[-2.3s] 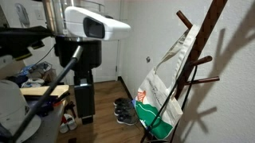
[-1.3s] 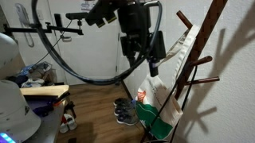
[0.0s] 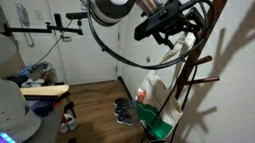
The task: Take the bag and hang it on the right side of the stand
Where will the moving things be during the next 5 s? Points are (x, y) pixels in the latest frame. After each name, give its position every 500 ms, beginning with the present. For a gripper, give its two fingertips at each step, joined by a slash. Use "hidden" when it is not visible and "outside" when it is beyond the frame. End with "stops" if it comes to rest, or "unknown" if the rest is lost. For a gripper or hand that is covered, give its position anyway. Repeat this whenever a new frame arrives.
gripper: (198, 40)/(173, 48) (170, 43)/(152, 44) (173, 43)/(153, 44) (180, 46)/(160, 48) (183, 52)/(163, 53) (186, 54)/(170, 55) (181, 57)/(175, 57) (185, 57)/(173, 58) (189, 55)/(169, 58) (192, 53)/(173, 56) (190, 54)/(181, 55)

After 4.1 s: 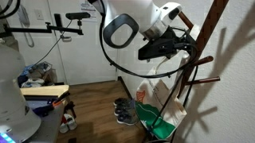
cream canvas tote bag with green print: (163, 96) (162, 96) (162, 96) (160, 94) (159, 88) (161, 84) (153, 82) (140, 87) (143, 100) (144, 110) (125, 120)
gripper: (190, 54)/(170, 57) (191, 53)/(175, 56) (188, 54)/(182, 55) (179, 52)/(177, 52) (176, 43)/(175, 44) (176, 29)/(174, 30) (162, 25)/(160, 26) (148, 43)/(147, 43) (161, 55)/(159, 54) (157, 59)/(156, 59) (134, 75)/(133, 75)

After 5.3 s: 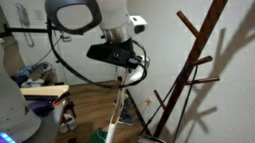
cream canvas tote bag with green print: (115, 125) (116, 127) (108, 126) (98, 126) (89, 125) (109, 126) (128, 127) (143, 126) (156, 124) (165, 121) (161, 116)
gripper: (131, 72)/(129, 72) (119, 72)/(117, 72) (107, 71)/(105, 71) (89, 67)/(87, 67) (87, 68)/(85, 67) (99, 69)/(97, 69) (137, 65)/(135, 65) (148, 67)/(145, 68) (173, 59)/(172, 60) (177, 63)/(176, 63) (185, 43)/(185, 44)

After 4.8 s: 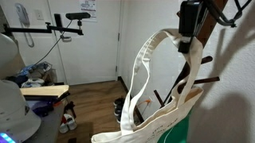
cream canvas tote bag with green print: (160, 119) (163, 112) (165, 104) (157, 102) (163, 103) (163, 99) (166, 83) (174, 86) (175, 86) (177, 86) (180, 88)
gripper: (184, 52)/(184, 52) (188, 40)/(187, 40) (184, 41)/(184, 41) (171, 38)/(170, 39) (177, 36)/(176, 37) (175, 30)/(174, 31) (183, 9)/(182, 10) (194, 3)/(193, 4) (194, 4)/(193, 6) outside/(206, 1) outside

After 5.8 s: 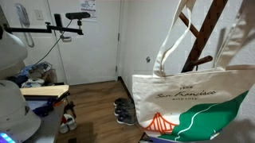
cream canvas tote bag with green print: (193, 95) (197, 91) (198, 91) (198, 93) (198, 95) (197, 103) (193, 103) (185, 98) (195, 90) (191, 95) (197, 101)
gripper: outside outside (210, 7)/(209, 8) (202, 20)/(201, 21) outside outside/(242, 1) (219, 21)/(218, 23) (192, 29)/(192, 30) (186, 14)/(186, 15) (209, 18)/(209, 20) (245, 28)/(244, 30)

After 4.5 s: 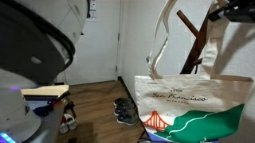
cream canvas tote bag with green print: (191, 95) (197, 101) (203, 107) (197, 109) (184, 108) (182, 109) (186, 110) (191, 118) (194, 122) (189, 122) (181, 124)
gripper: (211, 18)/(210, 20) (248, 29)/(247, 31) (250, 42)/(250, 44) (211, 45)/(211, 46) (205, 50)/(204, 52) (198, 54)/(197, 55) (202, 56)/(202, 58) (218, 57)/(218, 58) (219, 65)/(219, 67) (208, 69)/(208, 70) (202, 72)/(202, 73)

